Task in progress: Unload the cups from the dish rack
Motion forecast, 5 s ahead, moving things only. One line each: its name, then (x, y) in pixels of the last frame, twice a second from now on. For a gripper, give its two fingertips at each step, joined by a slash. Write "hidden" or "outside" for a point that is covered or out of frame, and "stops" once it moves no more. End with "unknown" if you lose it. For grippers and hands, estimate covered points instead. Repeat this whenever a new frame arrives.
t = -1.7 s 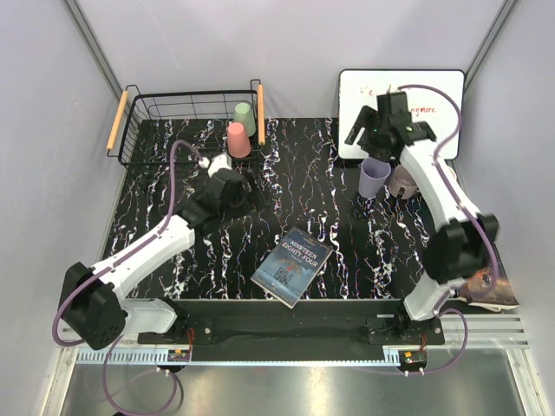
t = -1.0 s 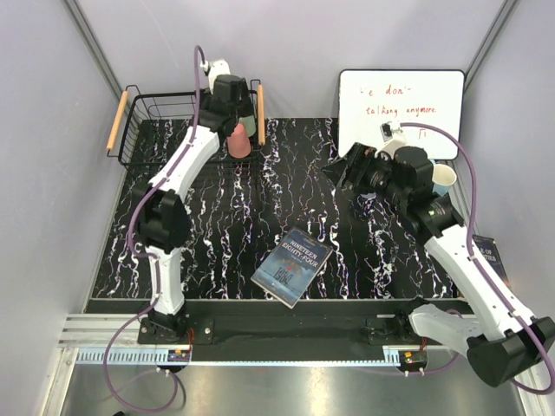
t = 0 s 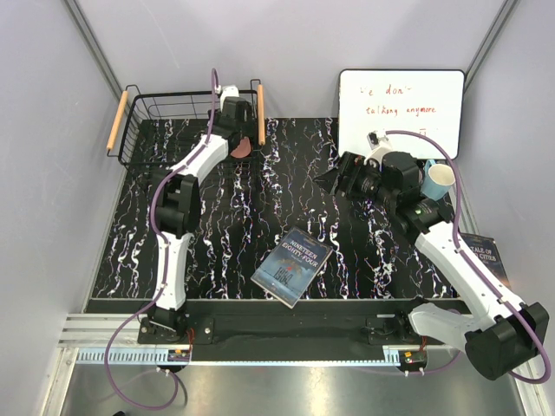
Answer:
pink cup: (239, 140) (238, 139) (231, 116) (252, 145) (268, 177) (284, 194) (307, 187) (334, 163) (372, 158) (381, 163) (377, 171)
robot's left gripper: (224, 133)/(248, 128) (230, 137)/(245, 134) (217, 116)/(235, 110) (236, 133)/(246, 127) (250, 172)/(252, 171) (277, 196)/(279, 195) (284, 199)/(284, 198) (264, 191)/(279, 183) (239, 218)/(261, 205) (238, 226)/(261, 212) (240, 226)/(263, 213)
robot's right gripper: (315, 180)/(334, 183) (315, 182)/(333, 186) (317, 181)/(335, 185) (320, 178)/(334, 179) (312, 190)/(319, 190) (293, 195)/(300, 195) (287, 196)/(287, 196) (321, 170)/(322, 171) (361, 149)/(362, 149) (373, 157)/(374, 157) (365, 161)/(366, 161)

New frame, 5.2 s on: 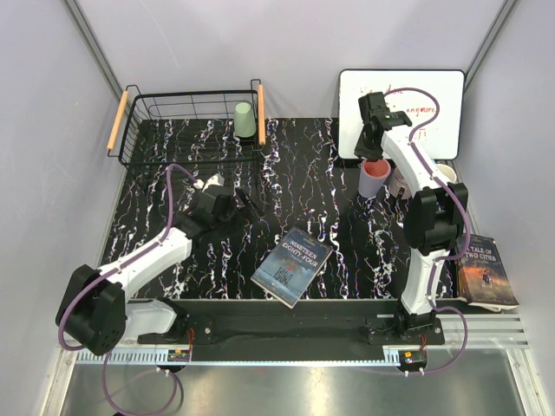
light green cup: (245, 120) (245, 120) (245, 120) (245, 120) (245, 119) (244, 118) (236, 104) (225, 94) (247, 164) (263, 183) (277, 196)
robot's left gripper: (240, 228)/(263, 214) (239, 220)/(263, 208) (226, 110)/(252, 95) (226, 112)/(251, 106) (227, 113)/(250, 108) (235, 112)/(246, 110) (227, 123)/(243, 118) (204, 80)/(220, 73) (232, 159)/(236, 153) (251, 177)/(253, 175) (267, 193)/(269, 191)
robot's right gripper: (363, 158)/(368, 160) (349, 142)/(361, 147) (315, 161)/(335, 162) (308, 176)/(326, 175) (300, 184)/(317, 184) (299, 184)/(316, 185) (299, 186)/(315, 187) (301, 178)/(315, 177) (304, 182)/(311, 178) (290, 191)/(296, 188) (274, 193)/(282, 192)

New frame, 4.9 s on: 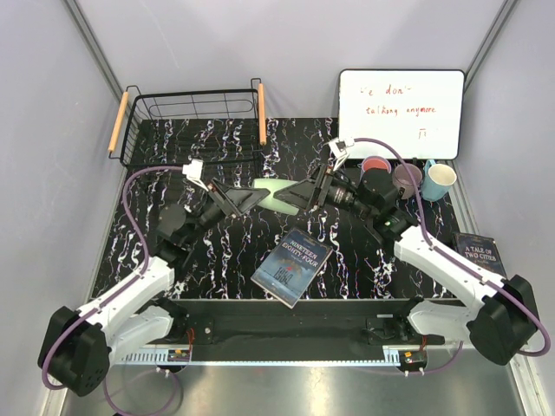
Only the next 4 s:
light green cup: (277, 196) (282, 194) (329, 168) (372, 142) (380, 150) (378, 162) (373, 169) hidden hidden
robot's left gripper: (266, 192)/(268, 190) (272, 196)/(273, 195) (243, 188)/(260, 178) (228, 222)/(250, 209) (230, 227)/(253, 214) (231, 229)/(254, 217) (233, 232)/(257, 220) (234, 233)/(258, 220) (234, 236)/(260, 227)
robot's right gripper: (275, 193)/(282, 192) (274, 191)/(274, 191) (317, 166)/(318, 166) (365, 135)/(367, 136) (371, 143)/(373, 144) (369, 154)/(371, 154) (367, 164)/(369, 164) (359, 145)/(377, 152) (320, 174)/(344, 177)

